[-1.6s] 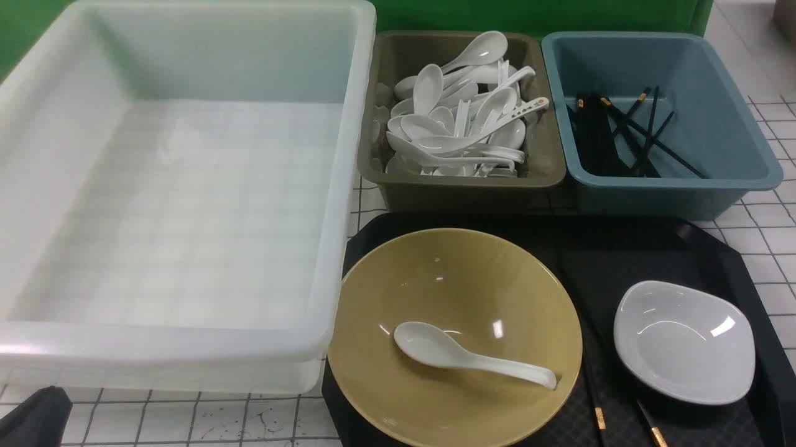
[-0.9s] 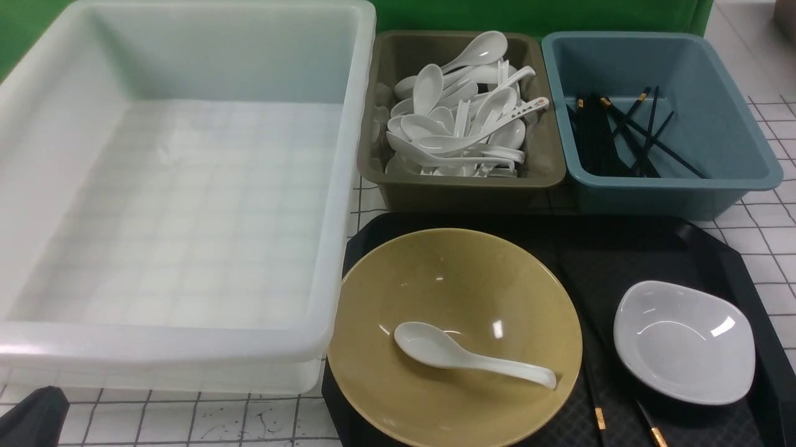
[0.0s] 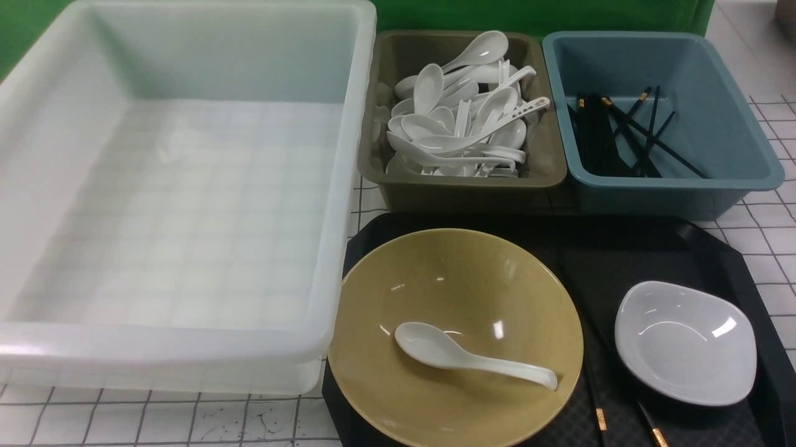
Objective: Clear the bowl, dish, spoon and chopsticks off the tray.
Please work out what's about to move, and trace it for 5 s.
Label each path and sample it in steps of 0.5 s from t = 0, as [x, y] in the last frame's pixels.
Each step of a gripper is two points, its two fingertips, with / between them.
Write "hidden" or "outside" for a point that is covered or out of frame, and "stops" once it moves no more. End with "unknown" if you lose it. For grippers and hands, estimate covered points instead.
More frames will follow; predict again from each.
white spoon: [468, 353] [468, 353] [468, 353] [468, 353] [492, 297] [509, 180] [471, 131] [455, 134] [455, 134] hidden [455, 134]
large yellow bowl: [455, 338] [455, 338] [455, 338] [455, 338] [455, 338] [455, 338] [455, 338] [462, 339] [478, 296] [386, 121] [166, 217]
robot's left gripper: outside outside [189, 182]/[189, 182] [456, 306]/[468, 334] [489, 345]/[494, 368] [547, 66]/[548, 67] [473, 118]/[505, 150] [426, 224]/[456, 260] [458, 261]/[460, 263] outside [30, 227]/[33, 226]
robot's right gripper: outside outside outside [745, 370]/[748, 368] [737, 350]/[741, 348] [737, 347]/[741, 345] [736, 355]/[740, 352] [733, 351]/[737, 348] [731, 351]/[737, 348] stops

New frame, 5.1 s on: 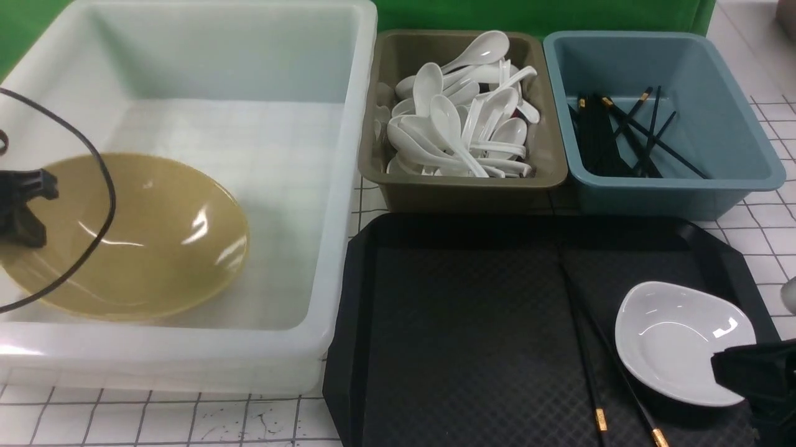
large yellow bowl: [122, 236] [102, 247] [94, 251] stops
small white dish: [684, 343] [684, 343] [684, 343] [676, 338] [640, 267] [547, 233] [426, 252] [306, 272] [257, 279] stops
black chopstick with gold band: [585, 356] [585, 356] [585, 356] [585, 356] [575, 352] [568, 349] [566, 350] [565, 350] [565, 350] [565, 350] [563, 328]
black chopstick with gold band: [613, 359] [613, 359] [613, 359] [613, 359] [613, 358] [617, 357] [624, 355] [630, 353] stops
robot's left gripper: [31, 235]/[40, 233] outside/[16, 175] [41, 251]/[46, 250] [74, 69]/[80, 68] outside outside outside outside [22, 308]/[29, 309] [87, 375]/[93, 376] [78, 343]/[84, 344]
robot's right gripper: [718, 369]/[730, 362] [696, 382]/[738, 366] [735, 388]/[781, 388] [712, 381]/[755, 395] [704, 325]/[712, 327] [421, 109]/[429, 107] [296, 151]/[303, 146] [272, 219]/[292, 208] [387, 135]/[428, 107] [645, 393]/[678, 367] [604, 390]/[616, 380]

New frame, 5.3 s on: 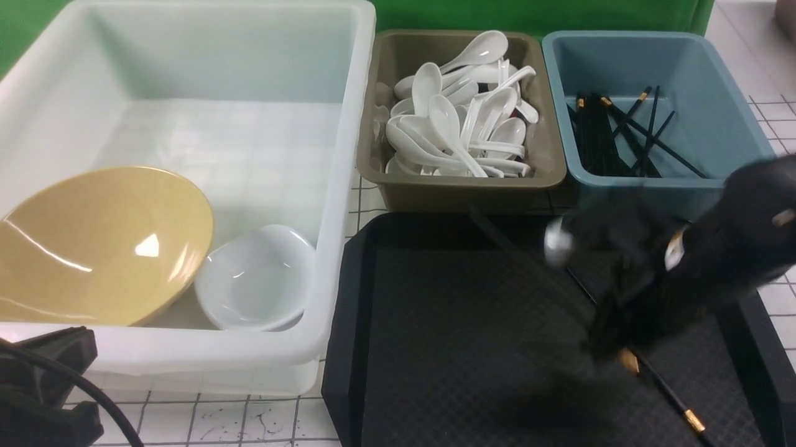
black chopstick with gold band: [560, 296] [624, 77] [637, 105] [650, 132] stops
black chopstick with gold band: [633, 353] [633, 353] [636, 353] [639, 353] [639, 353] [627, 136] [640, 122] [644, 132] stops
robot's left gripper: [80, 343]/[87, 343] [80, 336]/[87, 336] [85, 333]/[91, 334] [92, 340]/[98, 340] [90, 336]/[96, 336] [83, 327]/[90, 328] stops
robot's right gripper: [598, 343]/[604, 338] [618, 124]/[631, 123] [630, 270]/[665, 262] [646, 413]/[667, 398] [653, 394]/[680, 381] [618, 235]/[625, 231] [624, 117]/[646, 116] outside outside outside outside

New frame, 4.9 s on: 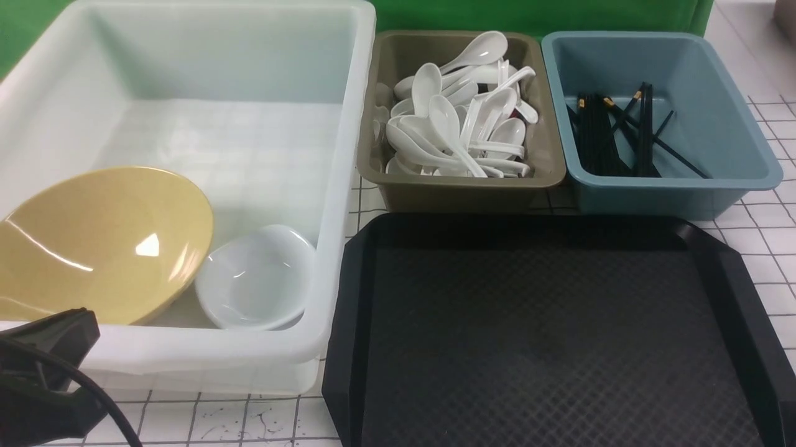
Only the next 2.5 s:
robot's left gripper: [83, 324]/[89, 324] [83, 326]/[89, 326] [13, 402]/[21, 402] [61, 407]/[68, 407] stops

